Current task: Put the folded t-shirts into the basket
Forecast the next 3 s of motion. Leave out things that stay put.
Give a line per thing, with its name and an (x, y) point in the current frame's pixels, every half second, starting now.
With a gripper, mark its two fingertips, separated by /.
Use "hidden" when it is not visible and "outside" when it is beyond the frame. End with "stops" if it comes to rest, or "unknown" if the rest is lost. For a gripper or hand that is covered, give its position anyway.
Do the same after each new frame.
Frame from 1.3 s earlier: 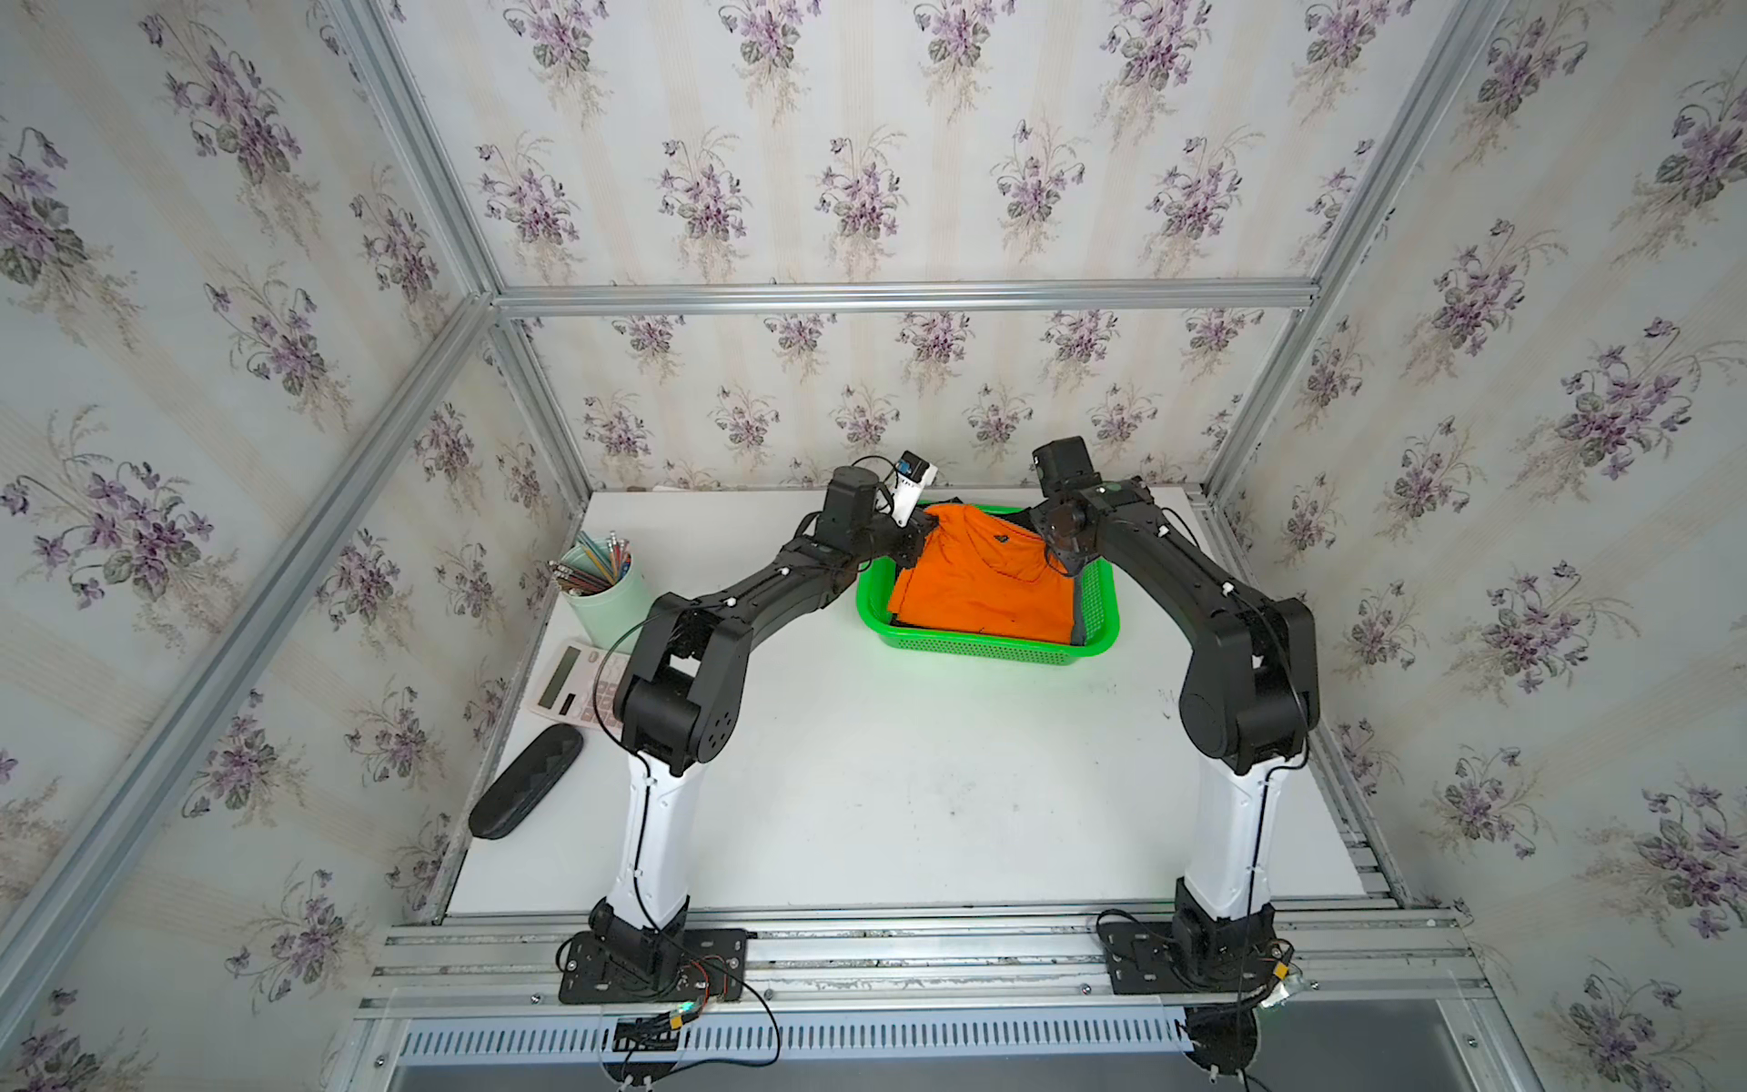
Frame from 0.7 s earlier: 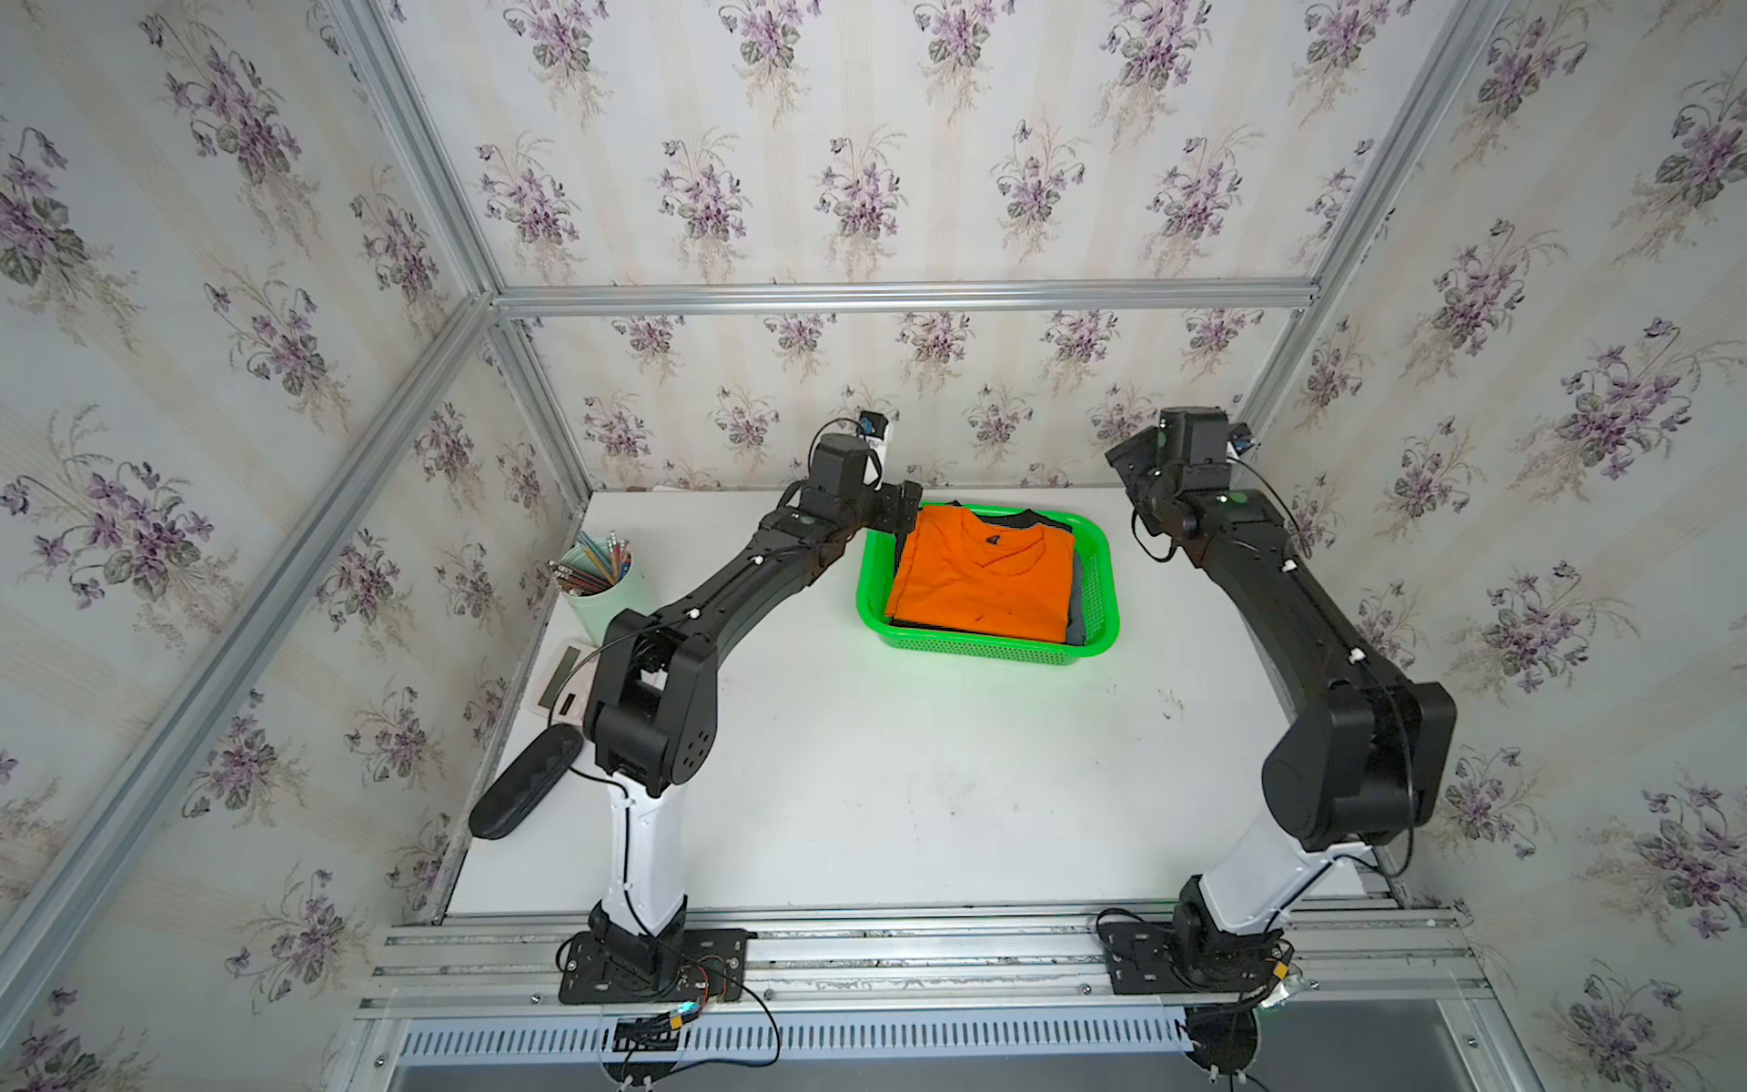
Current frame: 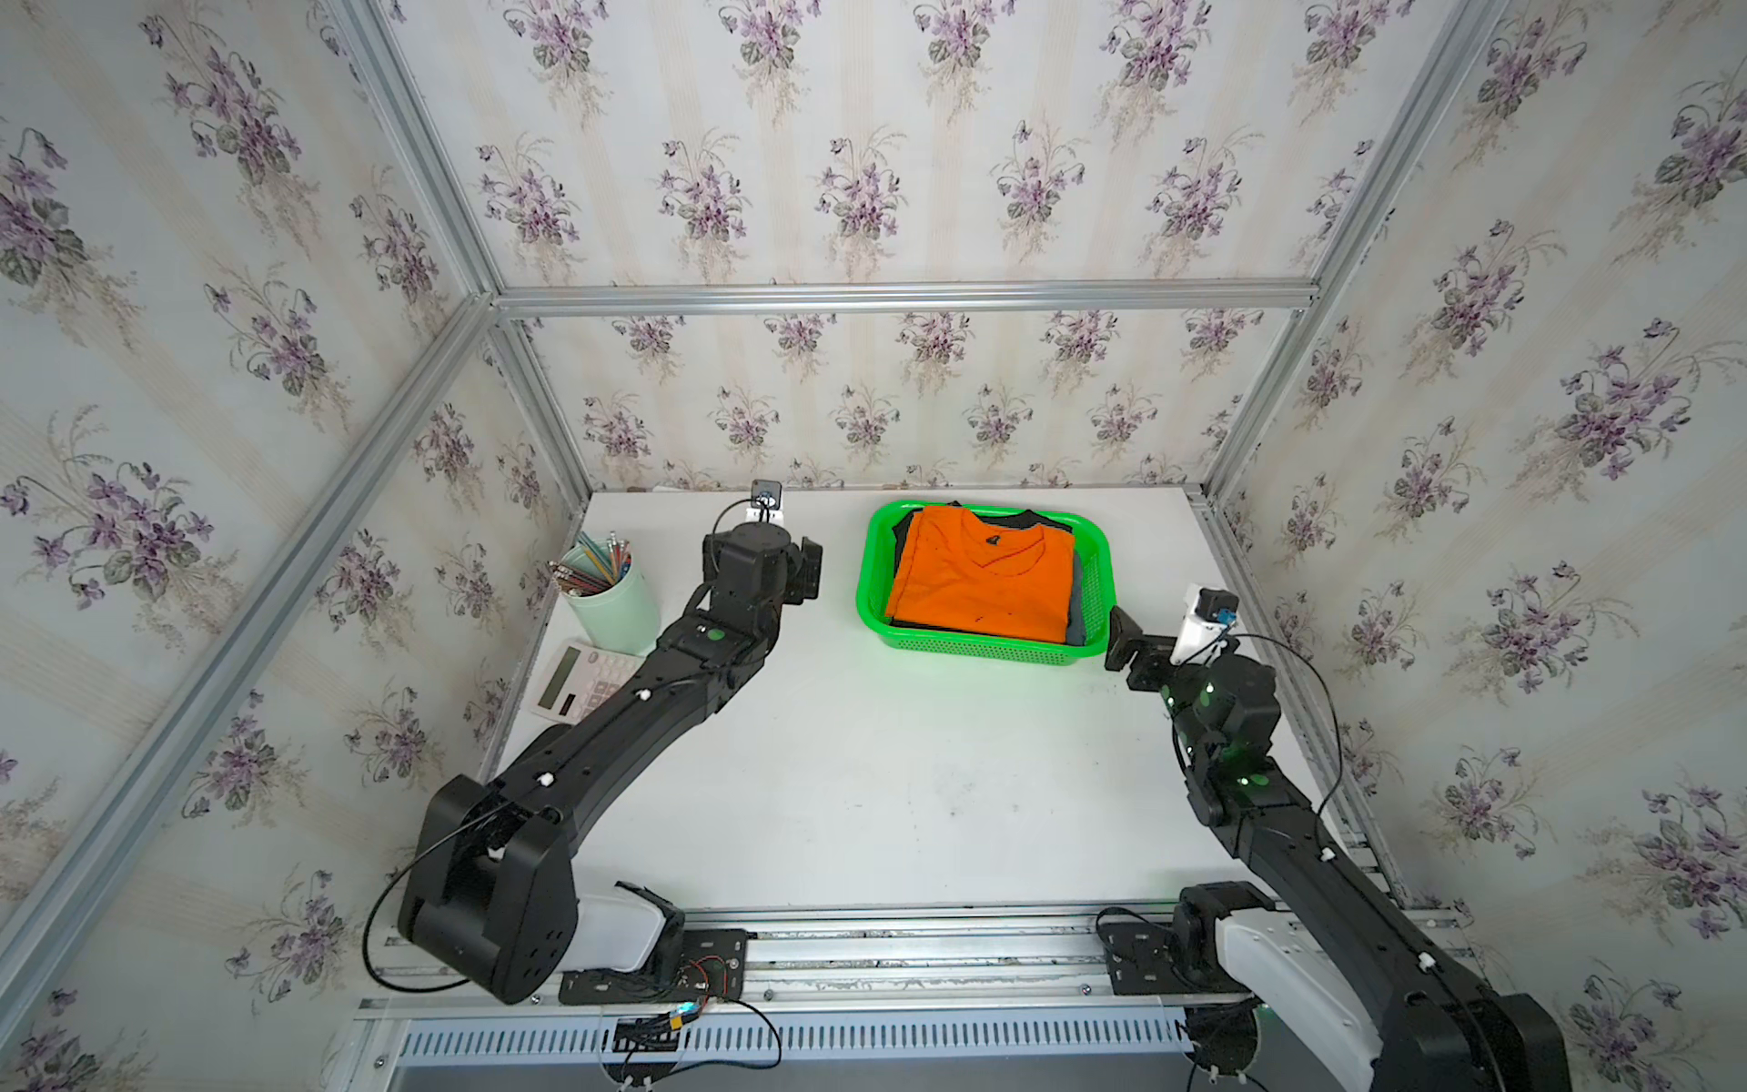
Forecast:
robot's left gripper: (734, 534)/(802, 541) (686, 618)/(753, 633) (671, 634)/(736, 645) (664, 633)/(725, 635) stops
robot's right gripper: (1116, 609)/(1186, 615) (1102, 645)/(1171, 647) (1102, 620)/(1169, 620) stops

